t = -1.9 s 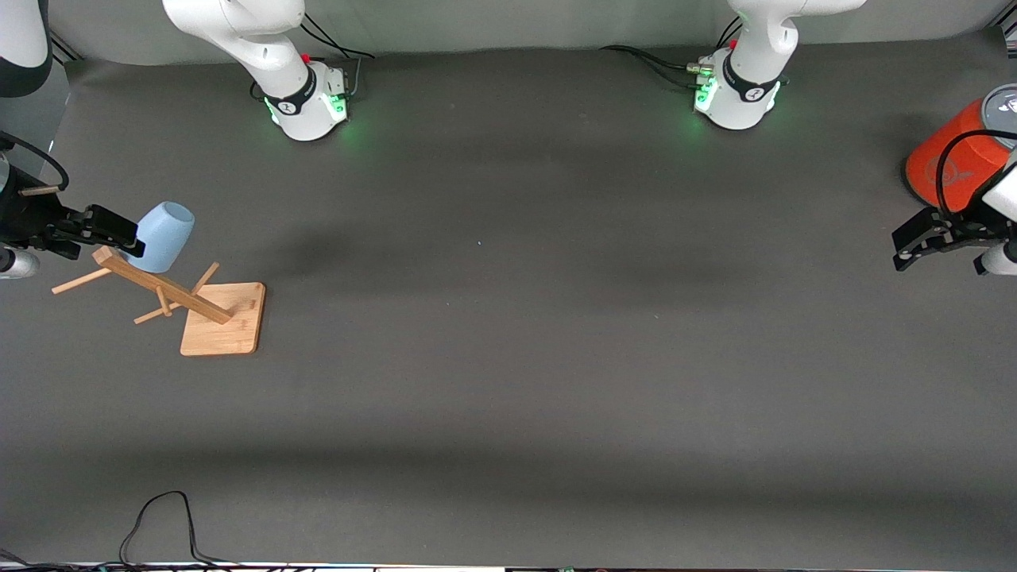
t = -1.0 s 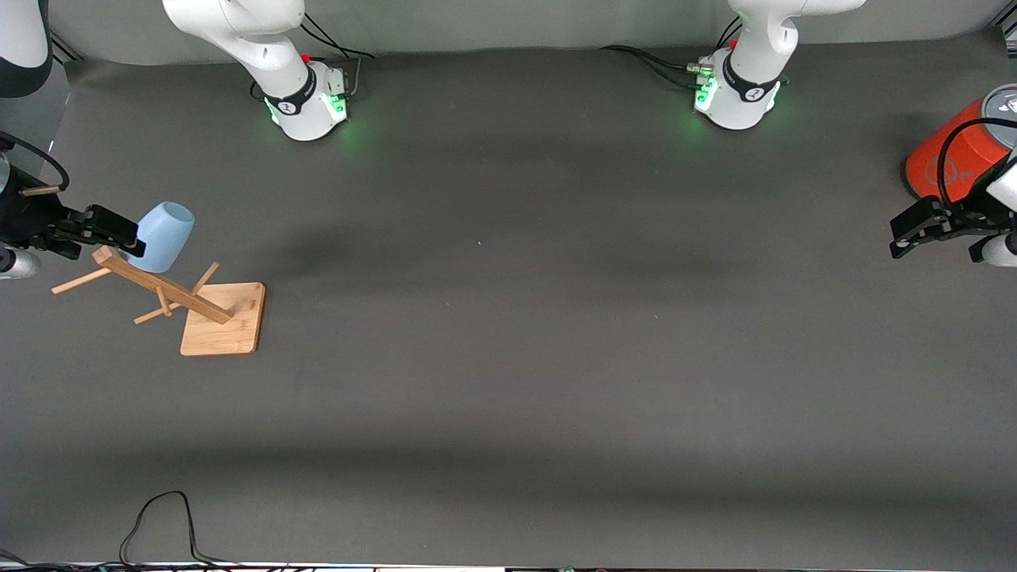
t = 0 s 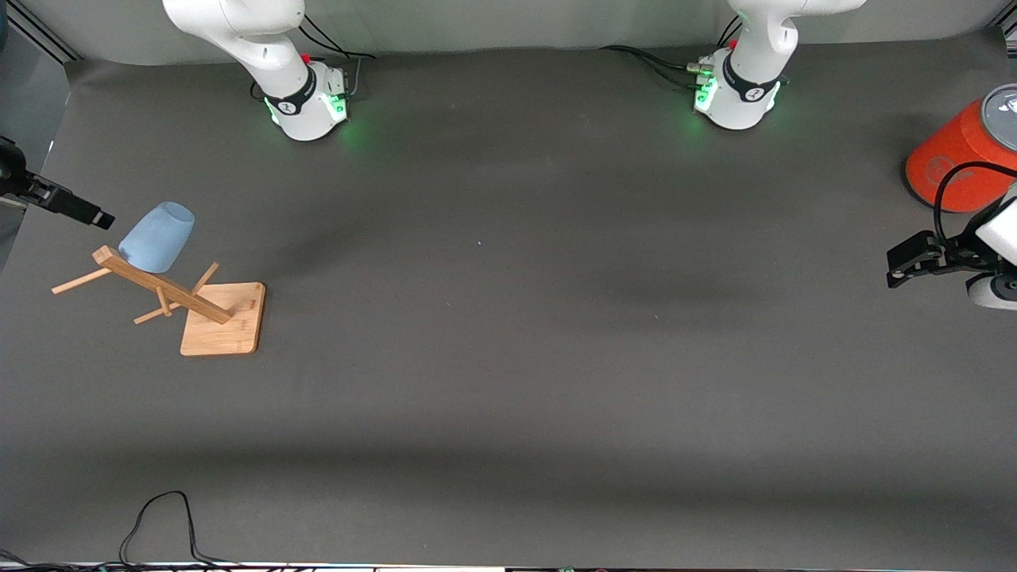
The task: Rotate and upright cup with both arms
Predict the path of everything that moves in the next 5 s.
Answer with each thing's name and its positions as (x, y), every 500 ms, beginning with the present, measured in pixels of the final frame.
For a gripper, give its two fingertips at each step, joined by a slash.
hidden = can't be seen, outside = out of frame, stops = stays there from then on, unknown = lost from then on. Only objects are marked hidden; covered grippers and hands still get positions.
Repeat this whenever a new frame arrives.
light blue cup: (159, 237) (159, 237) (160, 237) (161, 238) (168, 233) (192, 211) (216, 188) (275, 168) (417, 181) (522, 215) (557, 238)
robot's left gripper: (892, 282)/(966, 290) (894, 271)/(966, 278) (915, 264)/(987, 269) (915, 260)/(985, 264) (913, 258)/(983, 262) (911, 258)/(981, 263) (911, 258)/(981, 263) (919, 257)/(989, 262) (920, 257)/(990, 262) (912, 259)/(981, 265) (906, 261)/(975, 267)
robot's right gripper: (65, 202)/(109, 223) (102, 204)/(131, 240) (135, 223)/(162, 257) (146, 230)/(172, 263) (149, 233)/(171, 262) (145, 226)/(167, 255) (164, 187)/(186, 218) (260, 157)/(279, 193) (410, 168)/(421, 207) (518, 200)/(521, 236) (545, 225)/(545, 258)

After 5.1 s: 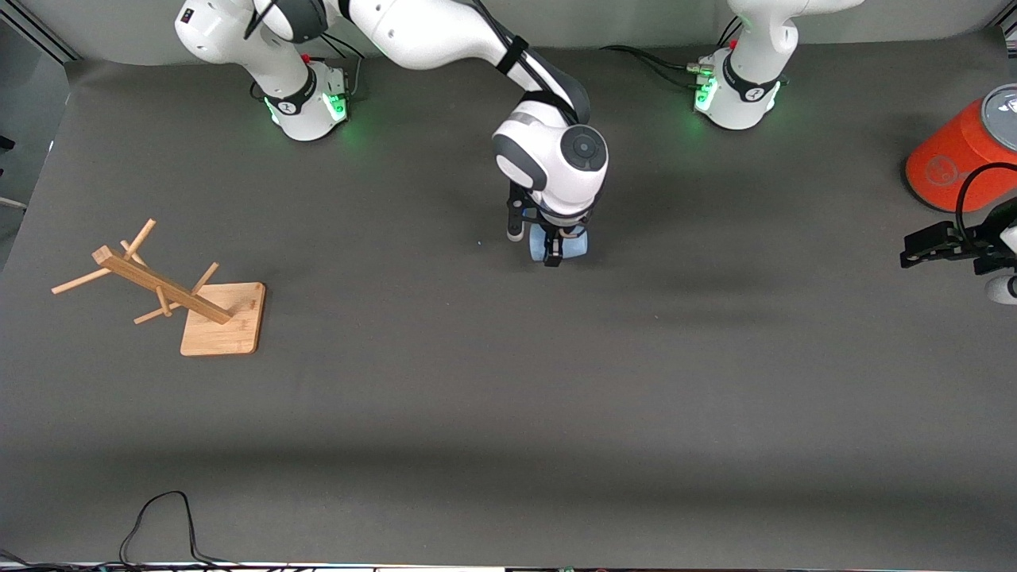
light blue cup: (559, 241) (566, 255) (566, 256) (566, 261) (566, 271) (567, 286) stops
robot's left gripper: (905, 261)/(974, 268) (897, 263)/(965, 270) (894, 265)/(961, 272) (888, 267)/(955, 274) (852, 279)/(916, 290) (754, 302)/(814, 309) (610, 308)/(662, 306) (532, 314)/(576, 311) (530, 303)/(567, 304) (548, 290)/(570, 297) (568, 298)/(572, 300)
robot's right gripper: (549, 228)/(547, 260) (555, 239)/(553, 270) (555, 238)/(552, 274) (560, 235)/(557, 272) (533, 201)/(534, 244) (430, 190)/(448, 240) (267, 200)/(304, 246) (145, 219)/(192, 245) (95, 250)/(148, 257) (81, 266)/(140, 263) (70, 266)/(130, 265)

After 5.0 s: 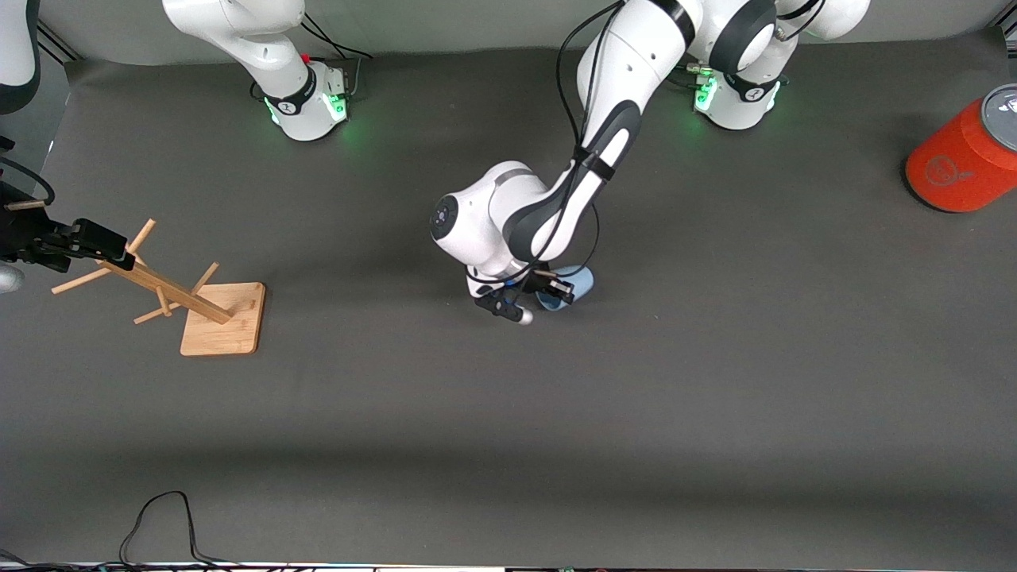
light blue cup: (566, 286) hidden (709, 292) (701, 283) (665, 296) (634, 305) (628, 297) (622, 290) stops
robot's left gripper: (568, 298)/(572, 300) (661, 337)/(666, 338) (733, 300)/(738, 300) (719, 290)/(724, 290) (687, 307)/(691, 307) (641, 310)/(645, 310) (631, 309)/(639, 308) (624, 293)/(665, 291) (652, 263)/(710, 259) (748, 254)/(813, 247) (832, 238)/(899, 231)

